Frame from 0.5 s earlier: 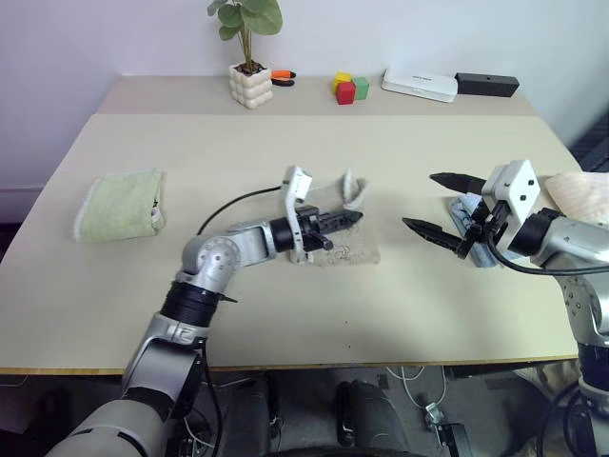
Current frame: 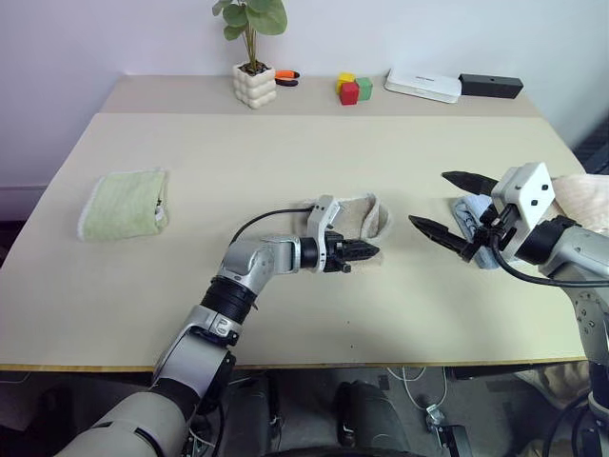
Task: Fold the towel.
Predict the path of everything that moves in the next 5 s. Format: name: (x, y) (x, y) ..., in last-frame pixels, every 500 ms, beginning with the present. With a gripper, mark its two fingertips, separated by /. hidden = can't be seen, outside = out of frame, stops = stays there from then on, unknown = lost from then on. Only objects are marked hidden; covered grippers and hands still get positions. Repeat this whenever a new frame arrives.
beige towel: (340, 229) (339, 231) (337, 232) (337, 233) (336, 232) (333, 231) (332, 230) (330, 231) (410, 176) (523, 194) (551, 153)
left gripper: (378, 248)/(380, 250) (358, 234)/(362, 234) (338, 220)/(345, 218) (324, 211)/(333, 208) (309, 207)/(319, 204) (287, 194)/(308, 203) (259, 198)/(276, 224) (250, 199)/(263, 230) (265, 192)/(280, 222) (291, 183)/(303, 212) (299, 189)/(310, 219)
right gripper: (441, 174)/(408, 216) (416, 187)/(388, 212) (392, 199)/(369, 208) (383, 212)/(362, 211) (402, 210)/(381, 208) (408, 194)/(379, 196) (381, 219)/(358, 214) (356, 236)/(349, 233) (421, 179)/(418, 175) (537, 197)/(533, 194) (578, 152)/(574, 147)

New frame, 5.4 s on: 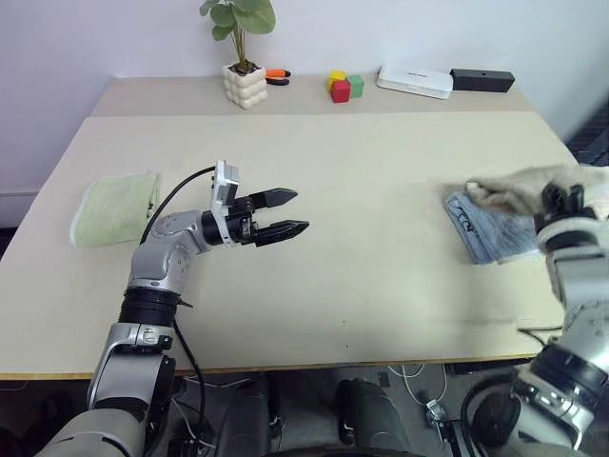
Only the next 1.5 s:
beige towel: (542, 190) (521, 212) stops
left gripper: (298, 193)/(309, 224) (298, 193)/(309, 224) (296, 203)/(304, 237) (298, 215)/(302, 257)
right gripper: (553, 189)/(549, 185) (526, 238)/(522, 233) (537, 244)/(528, 231) (599, 220)/(590, 202)

